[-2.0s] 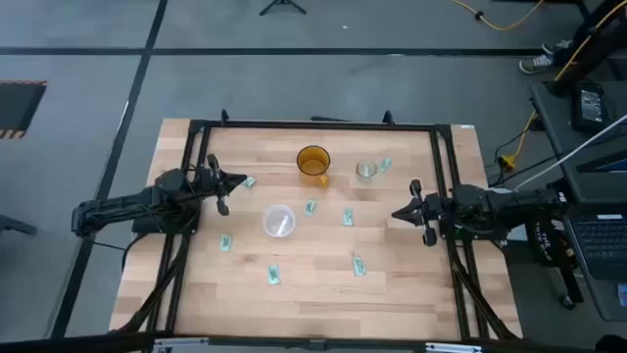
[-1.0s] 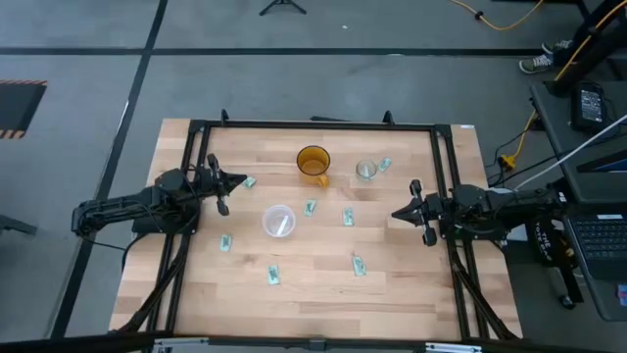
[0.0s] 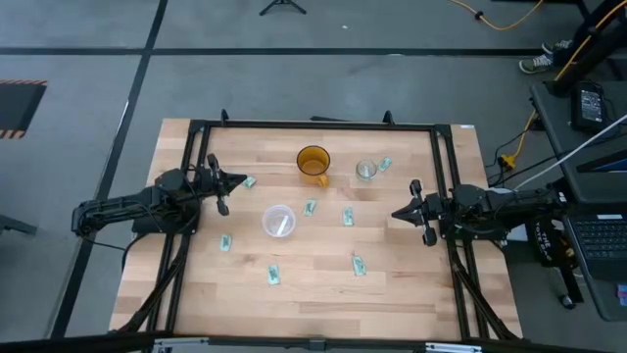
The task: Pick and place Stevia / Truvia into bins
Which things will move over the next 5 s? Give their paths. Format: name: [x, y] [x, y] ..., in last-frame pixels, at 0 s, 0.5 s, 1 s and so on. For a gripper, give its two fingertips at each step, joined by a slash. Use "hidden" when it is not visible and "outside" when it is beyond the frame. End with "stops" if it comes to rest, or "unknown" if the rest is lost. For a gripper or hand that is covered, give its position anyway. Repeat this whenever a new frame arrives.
robot's left gripper: [247, 177]/[247, 177] [247, 177]/[247, 177] [247, 177]/[247, 177] [247, 177]/[247, 177] [247, 177]/[247, 177] [249, 177]/[249, 177] [257, 174]/[257, 174] [262, 161]/[262, 161] stops
robot's right gripper: [393, 217]/[392, 215] [393, 217]/[392, 215] [393, 217]/[392, 215] [393, 217]/[392, 215] [392, 209]/[392, 209] [389, 190]/[389, 190] [387, 172]/[388, 171] [390, 160]/[391, 159] [386, 163]/[393, 157] [386, 155]/[395, 149] [384, 161]/[393, 155]

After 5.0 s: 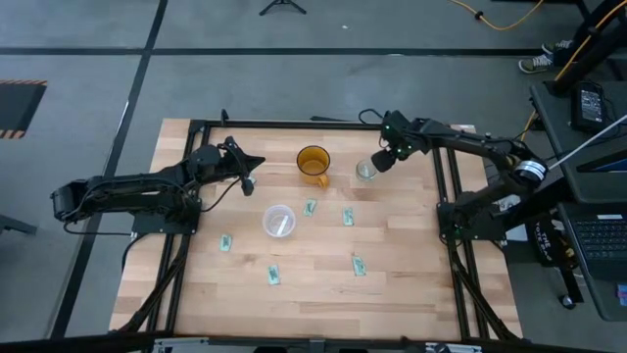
green sweetener packet: hidden hidden hidden hidden hidden hidden hidden [372, 162] [367, 172] [366, 174] hidden
robot's right gripper: [384, 161]/[393, 155] [379, 165]/[389, 161] [377, 169]/[387, 164] [380, 168]/[386, 164] [384, 167]/[384, 167] [383, 163]/[383, 163] [384, 152]/[384, 152] [371, 166]/[371, 166] [366, 171]/[366, 171] stops

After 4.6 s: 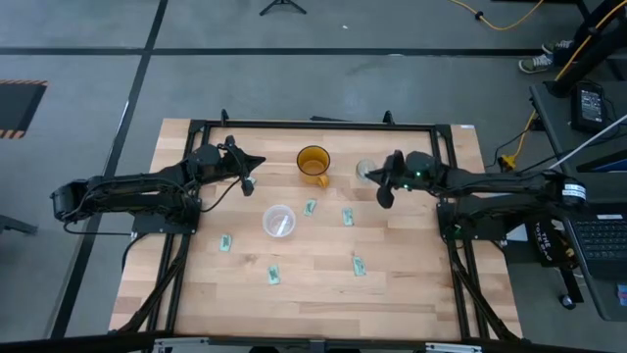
robot's left gripper: [266, 159]/[266, 159] [266, 159]/[266, 159] [265, 159]/[265, 159] [265, 159]/[265, 159] [265, 158]/[265, 158] [265, 160]/[265, 160] [264, 163]/[264, 163] [261, 160]/[262, 162] [252, 166]/[258, 173] [248, 171]/[256, 180] [247, 181]/[254, 189]
robot's right gripper: [365, 176]/[365, 176] [366, 174]/[366, 174] [365, 171]/[365, 171] [365, 173]/[365, 173] [364, 172]/[366, 171] [361, 167]/[363, 165] [353, 159]/[353, 158] [348, 161]/[348, 161] stops

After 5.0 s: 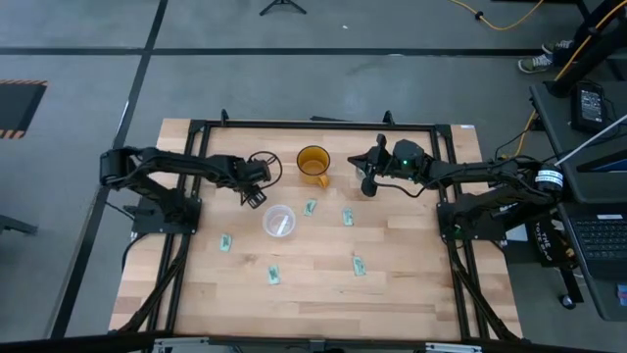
robot's left gripper: [247, 181]/[254, 189] [245, 182]/[252, 190] [246, 182]/[251, 188] [249, 188]/[249, 188] [250, 188]/[250, 188] [262, 181]/[262, 181] [280, 182]/[280, 182] [279, 193]/[279, 193] [279, 206]/[279, 206] [279, 218]/[279, 218] [277, 224]/[278, 224]

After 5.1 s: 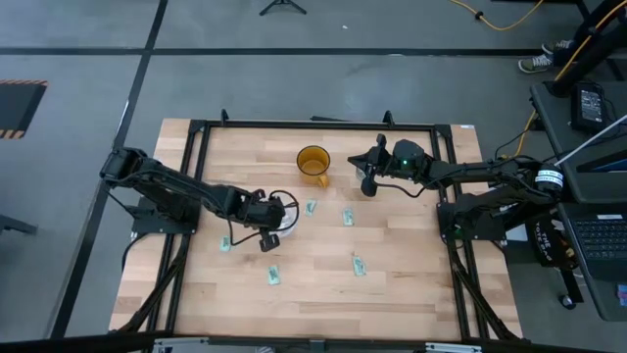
robot's left gripper: [277, 224]/[278, 224] [278, 222]/[278, 223] [277, 217]/[279, 223] [268, 214]/[270, 220] [255, 212]/[258, 217] [245, 226]/[249, 230] [244, 230]/[248, 235] [232, 241]/[237, 245] [227, 243]/[233, 245] [226, 247]/[232, 250] [227, 249]/[231, 250]
robot's right gripper: [348, 160]/[348, 159] [348, 160]/[348, 159] [348, 160]/[348, 159] [348, 160]/[348, 159] [348, 160]/[348, 159] [346, 166]/[346, 164] [356, 190]/[356, 189] [361, 214]/[361, 213] stops

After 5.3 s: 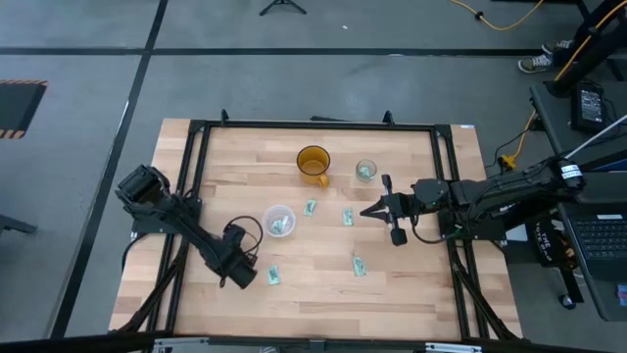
robot's left gripper: [228, 251]/[228, 251] [235, 254]/[235, 254] [236, 252]/[237, 253] [231, 248]/[238, 252] [234, 254]/[234, 254] [241, 248]/[242, 249] [251, 232]/[251, 232] [257, 227]/[257, 227] [274, 222]/[274, 222] [280, 217]/[280, 217] [282, 220]/[282, 220]

